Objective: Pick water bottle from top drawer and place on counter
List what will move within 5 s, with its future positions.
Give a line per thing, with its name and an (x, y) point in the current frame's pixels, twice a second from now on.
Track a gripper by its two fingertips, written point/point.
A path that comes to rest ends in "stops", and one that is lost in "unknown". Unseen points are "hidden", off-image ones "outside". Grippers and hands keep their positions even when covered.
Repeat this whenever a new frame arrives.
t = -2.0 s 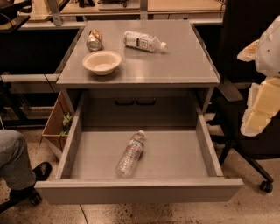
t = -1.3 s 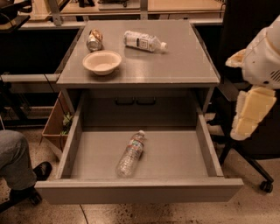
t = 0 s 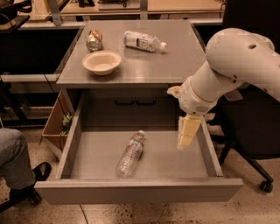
clear water bottle with red and blue label: (131, 154) (131, 154) (131, 154) (131, 154) (131, 154) (131, 154) (131, 154) (132, 150) (143, 132) (156, 104) (160, 74)
robot gripper with yellow fingers: (168, 91)/(181, 148) (155, 93)/(170, 148) (138, 99)/(156, 150) (118, 108)/(142, 155) (112, 117)/(140, 159) (116, 125)/(144, 161) (122, 138)/(143, 161) (132, 136)/(144, 152) (146, 118)/(156, 136) (164, 91)/(169, 112) (170, 62)/(172, 84)

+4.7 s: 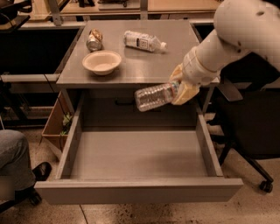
clear water bottle with red and blue label: (161, 95) (159, 63) (152, 47) (145, 43) (146, 51) (149, 57) (149, 56) (148, 54) (149, 56) (150, 60) (151, 62)
robot gripper with yellow fingers: (170, 82)/(174, 104) (170, 52)/(171, 75) (163, 37)/(162, 59) (154, 35)/(153, 55) (155, 43)/(154, 62) (156, 49)/(156, 67) (158, 39)/(159, 72) (161, 29)/(164, 78) (168, 31)/(170, 83) (175, 36)/(176, 89) (180, 45)/(181, 97)

